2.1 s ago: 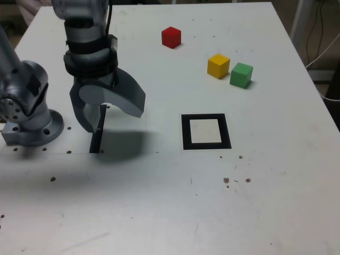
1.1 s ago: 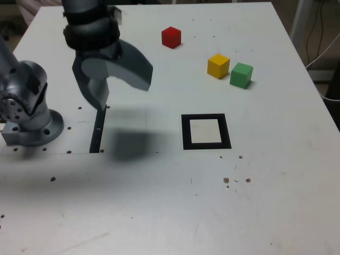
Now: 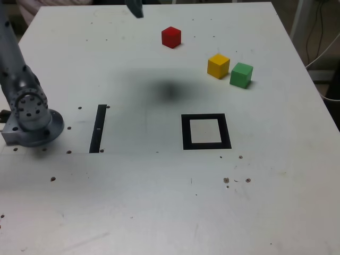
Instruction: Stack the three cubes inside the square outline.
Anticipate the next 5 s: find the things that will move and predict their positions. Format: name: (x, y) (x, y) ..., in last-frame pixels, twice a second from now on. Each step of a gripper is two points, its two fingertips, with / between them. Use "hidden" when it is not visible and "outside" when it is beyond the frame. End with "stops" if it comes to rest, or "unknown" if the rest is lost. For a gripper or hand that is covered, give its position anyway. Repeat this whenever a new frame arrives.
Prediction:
red cube: (171, 38) (171, 38) (171, 38) (171, 38) (171, 38) (171, 38) (171, 38) (171, 38) (171, 38) (171, 36) (165, 21)
gripper: (188, 1)/(144, 10) (192, 4)/(155, 10) (189, 18)/(155, 19) (189, 33)/(155, 29) (188, 38)/(156, 32) (185, 47)/(155, 39) (186, 48)/(158, 41) (178, 45)/(160, 41) (174, 43)/(164, 41) (173, 41)/(166, 40) (169, 16)/(161, 15)

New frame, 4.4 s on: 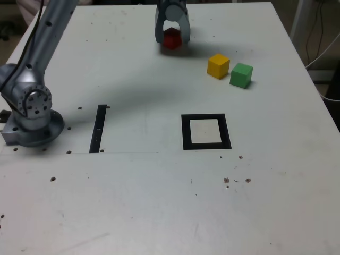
red cube: (172, 39) (166, 24) (161, 10) (169, 42) (182, 73) (194, 101) (204, 116) (200, 121) (201, 123) (200, 121) (199, 117)
gripper: (173, 42)/(165, 41) (172, 21)/(164, 20) (162, 13)/(154, 12) (164, 45)/(154, 44) (181, 79)/(172, 77) (195, 109)/(185, 107) (206, 120)/(195, 118) (203, 126)/(192, 124) (203, 128)/(192, 126) (196, 123)/(185, 118) (196, 121)/(186, 116)

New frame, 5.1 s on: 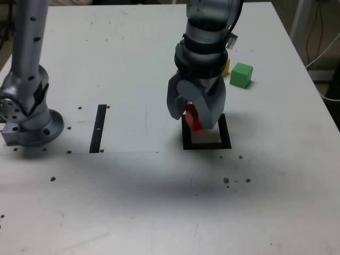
red cube: (198, 116) (199, 120) (201, 125) (203, 127) stops
gripper: (197, 122)/(187, 117) (203, 130)/(192, 125) (213, 137)/(190, 126) (219, 139)/(189, 125) (228, 136)/(185, 116) (230, 94)/(185, 81) (236, 52)/(193, 47) (226, 51)/(188, 48) (235, 61)/(200, 66) (223, 60)/(194, 69) (230, 65)/(204, 74)

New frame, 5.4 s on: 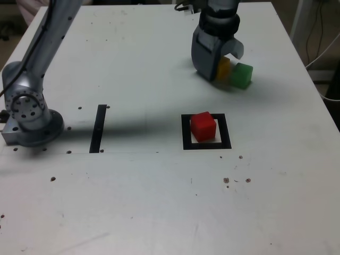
yellow cube: (219, 67) (218, 69) (220, 67) (215, 65) (209, 63) (206, 78) (205, 91) (202, 102) (202, 109) (205, 111) (205, 113)
gripper: (229, 67)/(209, 75) (227, 69)/(211, 76) (222, 68)/(213, 72) (222, 58)/(216, 61) (207, 58)/(199, 59) (207, 86)/(199, 87) (204, 98)/(195, 98) (202, 110)/(193, 111) (202, 114)/(192, 116) (206, 117)/(196, 118) (210, 120)/(195, 121)

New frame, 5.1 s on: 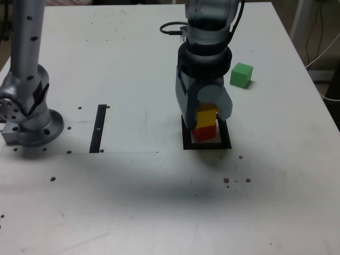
green cube: (241, 75) (241, 75) (241, 75) (241, 75) (241, 75) (241, 75) (241, 75) (241, 75) (240, 75) (238, 75) (236, 57)
gripper: (213, 119)/(195, 122) (238, 113)/(194, 119) (231, 111)/(186, 116) (213, 78)/(167, 74) (239, 54)/(193, 41) (251, 66)/(213, 46) (259, 89)/(226, 69) (256, 91)/(226, 74) (245, 85)/(229, 76) (245, 86)/(233, 80) (241, 69)/(229, 65)

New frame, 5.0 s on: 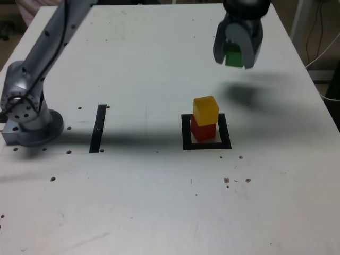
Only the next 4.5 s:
green cube: (235, 55) (209, 44) (198, 60) (194, 72) (194, 77) (199, 84) (203, 90) (205, 96) stops
gripper: (242, 67)/(230, 62) (215, 54)/(201, 49) (204, 72)/(189, 69) (199, 85)/(183, 82) (199, 88)/(184, 86) (203, 96)/(188, 94) (206, 102)/(191, 99) (218, 109)/(194, 105) (239, 109)/(191, 101) (237, 93)/(185, 86)

